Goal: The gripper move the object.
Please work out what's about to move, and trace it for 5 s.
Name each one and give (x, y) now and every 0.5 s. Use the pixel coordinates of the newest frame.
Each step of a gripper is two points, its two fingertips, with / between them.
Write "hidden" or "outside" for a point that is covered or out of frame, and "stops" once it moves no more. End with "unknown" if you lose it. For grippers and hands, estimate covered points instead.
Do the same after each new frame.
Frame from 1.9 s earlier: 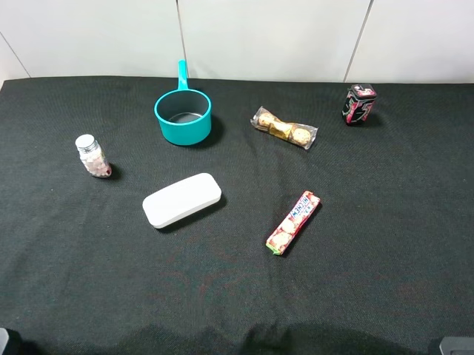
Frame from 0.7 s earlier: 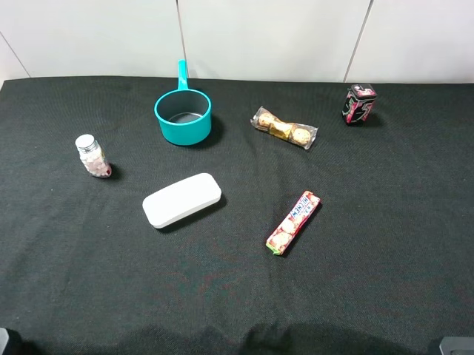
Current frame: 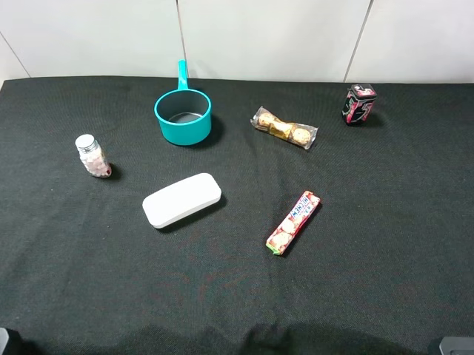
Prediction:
black robot gripper: outside (412, 152)/(410, 142) (357, 157)/(353, 149) (293, 146)/(289, 138) (256, 164)/(255, 156) (236, 188)/(236, 175) (219, 210)/(217, 189) (210, 218)/(203, 191) (207, 217)/(194, 185) (206, 220)/(187, 182) (206, 221)/(186, 183)

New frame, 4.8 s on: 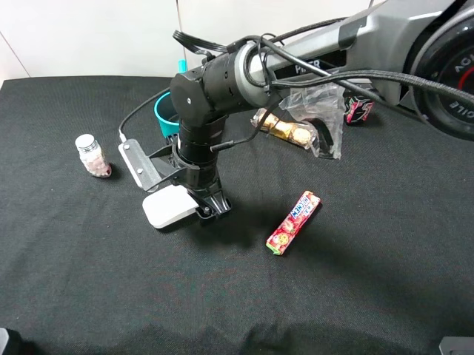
white rectangular case: (182, 200) (182, 200) (182, 200) (181, 198) (179, 190) (183, 183) (184, 169) (188, 155) (220, 128) (269, 96) (315, 82)
black robot gripper: (207, 222)/(186, 183) (205, 220)/(187, 184) (200, 212)/(187, 188) (199, 209)/(185, 185) (199, 205)/(185, 177) (198, 202)/(189, 171) (194, 193)/(193, 159) (186, 177)/(197, 146) (216, 150)/(234, 123) (262, 116)/(285, 89) (305, 99)/(333, 77)

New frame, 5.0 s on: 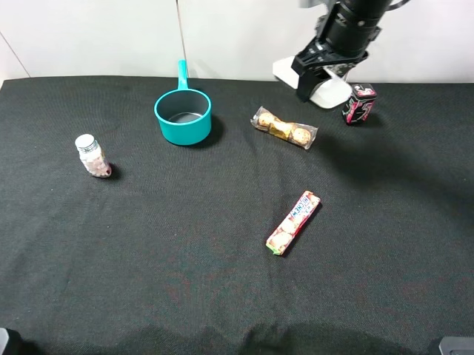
white rectangular case: (312, 82) (357, 78) (397, 76) (419, 79) (417, 94) (409, 116) (403, 128) (397, 140) (393, 146) (390, 148) (389, 151)
black robot gripper: (302, 100)/(330, 77) (343, 93)/(373, 75) (380, 88)/(414, 74) (400, 90)/(436, 77) (399, 106)/(434, 93) (392, 128)/(426, 116) (386, 140)/(419, 128) (381, 152)/(413, 140) (378, 158)/(409, 146) (376, 161)/(407, 149) (367, 157)/(410, 148)

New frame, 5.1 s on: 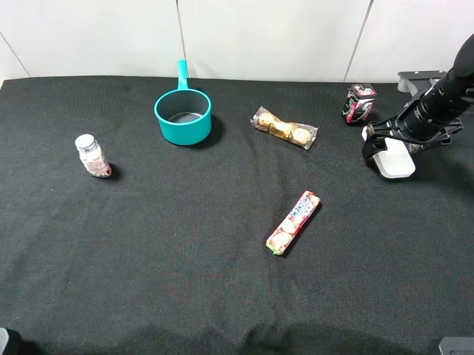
black robot gripper: (366, 157)/(411, 148) (376, 138)/(425, 132) (396, 120)/(453, 112) (407, 110)/(468, 101) outside outside outside outside outside outside outside

